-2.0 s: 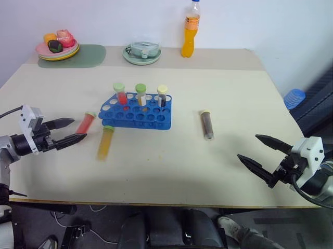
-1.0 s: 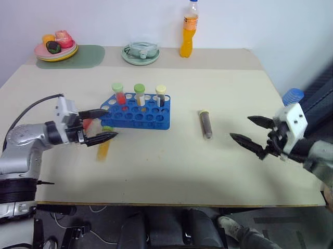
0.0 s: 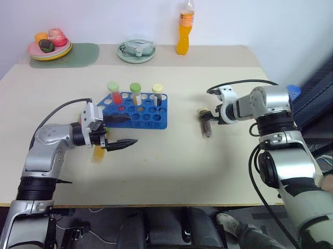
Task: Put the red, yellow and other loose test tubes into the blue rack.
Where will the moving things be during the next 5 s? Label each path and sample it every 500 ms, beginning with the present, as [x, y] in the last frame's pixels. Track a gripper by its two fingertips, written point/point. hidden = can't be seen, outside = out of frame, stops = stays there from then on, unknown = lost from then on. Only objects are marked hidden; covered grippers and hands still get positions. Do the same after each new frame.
dark test tube with cream cap: [206, 123] [204, 120] [172, 107] [150, 106] [151, 106] [151, 106] [155, 112] [156, 113] [156, 113] [161, 113] [161, 113]
left gripper: [133, 118]/[138, 140] [132, 120]/[139, 142] [126, 120]/[133, 141] [110, 120]/[119, 138] [104, 119]/[116, 137] [98, 118]/[112, 136] [102, 115]/[117, 132] [88, 124]/[107, 130] [84, 132]/[101, 134] [94, 130]/[106, 135] [99, 134]/[105, 138]
right gripper: [205, 114]/[199, 118] [201, 109]/[196, 117] [171, 97]/[162, 107] [151, 95]/[140, 102] [152, 95]/[141, 101] [153, 95]/[142, 101] [160, 100]/[148, 113] [184, 109]/[173, 125] [198, 120]/[192, 142] [195, 130]/[191, 153] [194, 128]/[190, 152]

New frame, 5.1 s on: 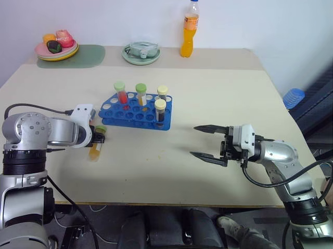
yellow test tube with green cap: [97, 143] [101, 133] [118, 94] [134, 99] [139, 103] [143, 108] [142, 110] [139, 111] stops
left gripper: [100, 135]/[105, 139] [103, 126]/[110, 127] [114, 83]/[127, 87] [131, 90]/[142, 95] [135, 96]/[147, 99] [137, 99]/[150, 103] [125, 92]/[143, 103] [96, 89]/[115, 104] [88, 105]/[104, 116] [82, 118]/[94, 126] [85, 121]/[91, 126]
right gripper: [194, 128]/[189, 152] [192, 125]/[188, 149] [193, 122]/[188, 146] [200, 122]/[194, 145] [202, 121]/[196, 144] [203, 120]/[196, 143] [201, 119]/[194, 142] [198, 120]/[192, 144] [195, 123]/[189, 147] [192, 125]/[187, 148] [191, 122]/[185, 146]

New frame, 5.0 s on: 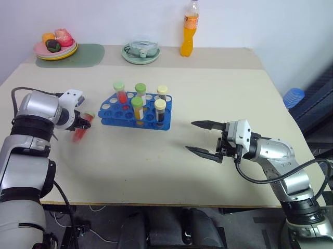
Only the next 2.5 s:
red test tube with pale green cap: [83, 127] [83, 93] [108, 94] [118, 101] [121, 103] [119, 107]
left gripper: [85, 121]/[91, 126] [80, 87]/[92, 90] [103, 87]/[116, 91] [114, 94]/[125, 98] [116, 99]/[130, 103] [113, 104]/[132, 109]
right gripper: [191, 122]/[185, 146] [188, 119]/[184, 143] [195, 121]/[191, 144] [201, 120]/[195, 143] [201, 118]/[195, 142] [201, 117]/[195, 141]

